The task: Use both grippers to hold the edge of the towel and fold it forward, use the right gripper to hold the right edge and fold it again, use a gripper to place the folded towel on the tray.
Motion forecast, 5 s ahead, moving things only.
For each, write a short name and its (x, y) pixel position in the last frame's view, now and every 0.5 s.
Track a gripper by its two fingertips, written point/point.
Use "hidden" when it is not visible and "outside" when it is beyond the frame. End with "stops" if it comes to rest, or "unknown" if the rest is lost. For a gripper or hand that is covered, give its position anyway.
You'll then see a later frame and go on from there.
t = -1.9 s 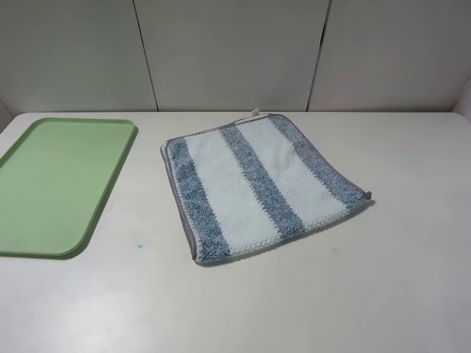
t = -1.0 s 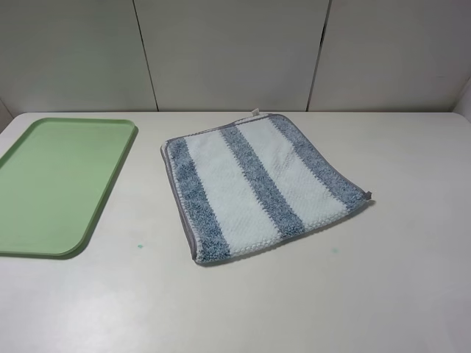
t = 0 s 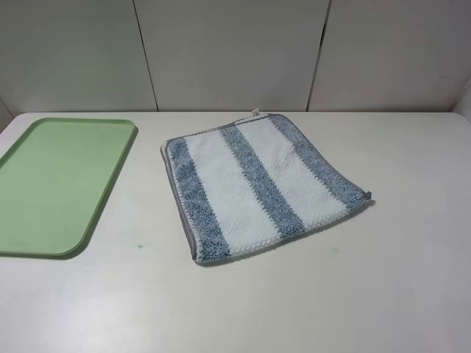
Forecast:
left gripper: outside outside outside (164, 204)/(121, 206) (204, 251)/(176, 251) (217, 269)/(192, 268) (219, 267)/(195, 266) (220, 269)/(198, 268) (225, 260)/(205, 261) (215, 272)/(205, 252) (210, 266)/(204, 251)
right gripper: outside outside outside (394, 143)/(459, 181) (356, 165)/(415, 201) (335, 183)/(387, 217) (326, 189)/(373, 223) (323, 194)/(368, 226) (323, 199)/(366, 232) (323, 199)/(366, 232) (328, 203)/(355, 224)

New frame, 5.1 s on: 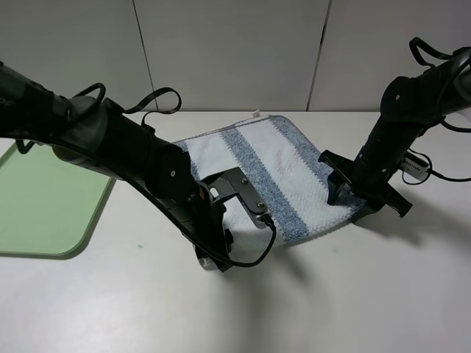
blue and white striped towel: (255, 187) (255, 188) (256, 189) (268, 206) (282, 209) (290, 206) (288, 198) (280, 195) (271, 191) (269, 187) (268, 188)
left gripper: (209, 264)/(203, 252) (205, 256)/(201, 253) (200, 255)/(196, 252) (212, 273)/(209, 270) (217, 267)/(213, 263) (216, 251)/(212, 248) (212, 240)/(208, 236) (201, 221)/(198, 218) (194, 207)/(191, 204) (189, 194)/(185, 191) (191, 194)/(185, 191)
right gripper: (330, 204)/(352, 221) (337, 204)/(343, 208) (345, 201)/(350, 206) (367, 197)/(374, 202) (392, 188)/(400, 193) (401, 184)/(411, 188) (398, 159)/(407, 164) (383, 151)/(391, 156) (361, 146)/(368, 151) (342, 135)/(348, 140) (335, 138)/(345, 145)

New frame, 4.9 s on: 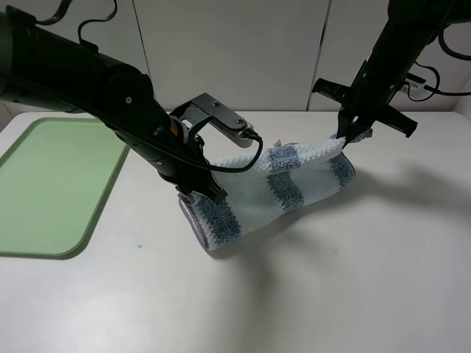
left gripper: (188, 194)/(185, 191) (197, 196)/(186, 192) (206, 197)/(188, 194) (203, 185)/(176, 184) (132, 131)/(90, 134) (69, 87)/(15, 92) outside outside outside outside outside
right gripper: (338, 140)/(344, 146) (326, 129)/(350, 142) (315, 117)/(356, 139) (319, 99)/(375, 121) (344, 69)/(408, 83) (360, 59)/(427, 64) (348, 98)/(416, 87) (342, 114)/(410, 95) (343, 114)/(411, 93) (331, 125)/(387, 95) (298, 166)/(339, 135)

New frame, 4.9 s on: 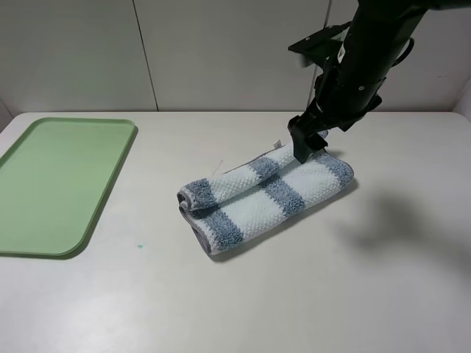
blue and white striped towel: (266, 190) (266, 190) (266, 190) (266, 190) (264, 190) (262, 189) (260, 189) (260, 189) (260, 189) (271, 186) (291, 177)
right gripper: (302, 162)/(344, 130) (285, 179)/(325, 149) (270, 192)/(307, 164) (263, 187)/(299, 162) (277, 178)/(313, 154) (292, 169)/(326, 147) (305, 163)/(337, 142) (307, 168)/(336, 150) (307, 169)/(320, 161) (317, 164)/(324, 159) (335, 150)/(341, 146)

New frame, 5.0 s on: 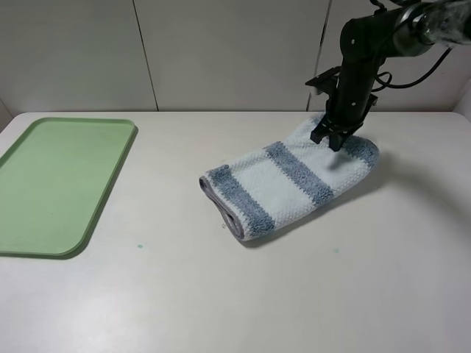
blue and white striped towel: (291, 177) (319, 158) (335, 149) (333, 155) (321, 164) (311, 168) (306, 172) stops
right gripper: (335, 150)/(341, 146) (359, 127)/(364, 122) (372, 116)/(377, 112) (362, 126)/(367, 122) (331, 136)/(336, 132) (305, 144)/(310, 139) (280, 155)/(309, 139) (266, 136)/(315, 113) (297, 133)/(354, 110) (356, 188)/(419, 158) (400, 247)/(465, 213)

